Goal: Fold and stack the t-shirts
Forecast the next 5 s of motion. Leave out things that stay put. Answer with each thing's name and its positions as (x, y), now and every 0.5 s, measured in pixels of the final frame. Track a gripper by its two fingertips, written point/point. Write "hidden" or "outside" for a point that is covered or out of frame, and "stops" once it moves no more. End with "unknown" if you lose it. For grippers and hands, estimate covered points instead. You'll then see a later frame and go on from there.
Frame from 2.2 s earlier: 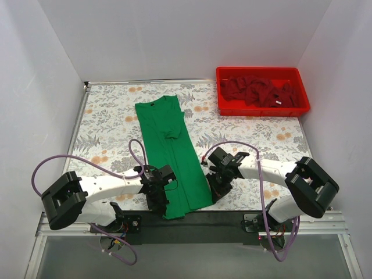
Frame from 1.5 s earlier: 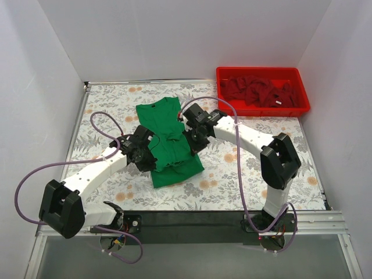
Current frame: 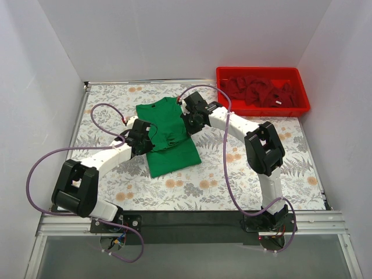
robot's left gripper: (148, 148)/(150, 147) (143, 153)/(153, 148) (156, 153)/(162, 151) (163, 167)/(169, 165) (163, 163)/(169, 161) (154, 141)/(159, 139) (152, 139)/(161, 135) (156, 168)/(159, 165) (154, 169)/(157, 167) (151, 167)/(156, 163) (150, 162)/(158, 159)
robot's right gripper: (188, 135)/(189, 134) (186, 137)/(190, 135) (177, 144)/(181, 142) (172, 148)/(176, 147) (180, 122)/(184, 121) (187, 138)/(191, 137) (185, 149)/(189, 148) (168, 163)/(170, 163) (182, 164)/(184, 164) (190, 161)/(193, 161) (181, 147)/(186, 145)

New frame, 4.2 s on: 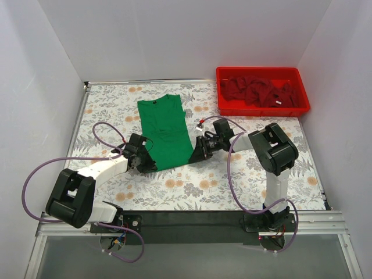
green t-shirt: (166, 133) (166, 133) (172, 143) (178, 152) (183, 160) stops
robot's left gripper: (154, 169)/(157, 167) (148, 163)/(156, 158) (152, 166)/(160, 163) (159, 185)/(168, 182) (159, 189)/(172, 184) (152, 183)/(166, 177) (150, 180)/(164, 175) (149, 178)/(163, 174) (150, 179)/(163, 175) (150, 182)/(163, 177) (150, 182)/(163, 177)
robot's right gripper: (188, 161)/(190, 161) (189, 153)/(193, 152) (184, 157)/(189, 154) (194, 175)/(199, 172) (205, 174)/(211, 171) (207, 142)/(213, 141) (200, 136)/(205, 136) (201, 136)/(202, 136) (193, 135)/(193, 135) (184, 148)/(188, 146) (183, 141)/(188, 140)

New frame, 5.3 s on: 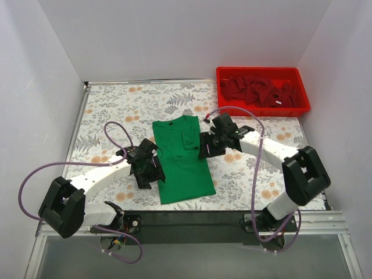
green t-shirt: (183, 160) (183, 160) (183, 160) (183, 160) (183, 160) (183, 158) (184, 156) (185, 153) (184, 151) (184, 148) (183, 147)
robot's left gripper: (152, 188)/(164, 182) (154, 197)/(167, 192) (156, 202)/(169, 198) (157, 203)/(170, 199) (163, 203)/(166, 202) (163, 213)/(165, 212) (168, 181)/(170, 180) (158, 153)/(160, 152) (159, 150)/(161, 149) (156, 149)/(158, 148) (153, 147)/(160, 144)
robot's right gripper: (198, 158)/(208, 156) (210, 185)/(220, 184) (210, 191)/(219, 190) (207, 193)/(216, 192) (210, 194)/(212, 193) (216, 206)/(217, 206) (209, 170)/(211, 170) (202, 135)/(204, 135) (199, 129)/(200, 128) (196, 128)/(197, 128) (196, 125)/(201, 123)

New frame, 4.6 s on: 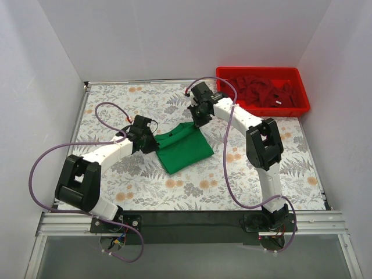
robot's left gripper: (156, 149)/(158, 147) (151, 146)/(162, 141) (147, 145)/(160, 141) (149, 145)/(161, 143) (153, 141)/(160, 141) (155, 142)/(159, 142) (157, 136)/(159, 136) (159, 133)/(161, 133) (148, 136)/(162, 135) (159, 129)/(163, 128) (157, 132)/(161, 130)
robot's right gripper: (196, 128)/(197, 127) (197, 124)/(203, 122) (199, 142)/(204, 141) (197, 125)/(203, 122) (190, 125)/(195, 121) (192, 125)/(192, 124) (195, 124)/(195, 123) (198, 120)/(199, 120) (197, 123)/(200, 121) (187, 117)/(191, 115) (190, 121)/(193, 122)

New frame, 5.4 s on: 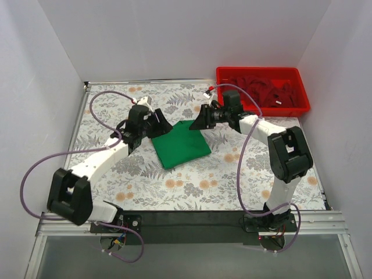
green t-shirt: (182, 144) (182, 145) (182, 145) (182, 146) (182, 146) (182, 146) (195, 145) (226, 143) (258, 140) (277, 139) (277, 139)
robot's left gripper: (163, 130)/(172, 127) (170, 167)/(173, 166) (167, 169)/(170, 167) (159, 163)/(168, 159) (132, 147)/(151, 138) (126, 156)/(145, 149) (127, 152)/(145, 146) (126, 150)/(144, 144) (126, 151)/(144, 144) (125, 152)/(145, 144) (120, 139)/(141, 128)
robot's right gripper: (188, 128)/(191, 128) (181, 161)/(183, 161) (195, 148)/(197, 148) (201, 150)/(204, 150) (205, 139)/(212, 138) (199, 143)/(205, 143) (212, 146)/(213, 146) (277, 137)/(279, 137) (295, 136)/(296, 136) (291, 130)/(306, 131) (291, 98)/(315, 106)

